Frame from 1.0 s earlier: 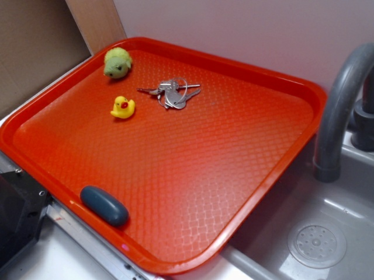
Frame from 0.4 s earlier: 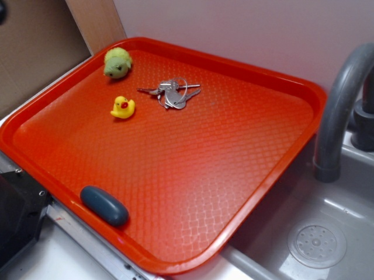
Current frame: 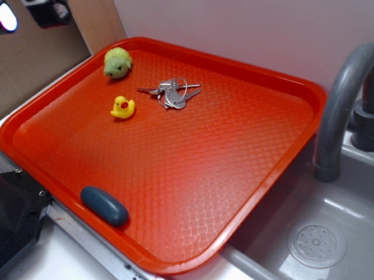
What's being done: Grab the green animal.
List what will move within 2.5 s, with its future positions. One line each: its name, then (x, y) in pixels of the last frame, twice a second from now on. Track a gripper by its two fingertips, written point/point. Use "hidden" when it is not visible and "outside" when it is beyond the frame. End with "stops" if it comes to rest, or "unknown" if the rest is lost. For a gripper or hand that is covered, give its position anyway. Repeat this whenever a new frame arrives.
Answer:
green plush turtle: (118, 63) (118, 63) (118, 63) (119, 61) (111, 49) (87, 19)
robot's right gripper: (12, 22)/(54, 17) (60, 32)/(100, 24) (99, 50)/(135, 45) (110, 59)/(144, 56) (111, 59)/(138, 58) (93, 18)/(119, 19)

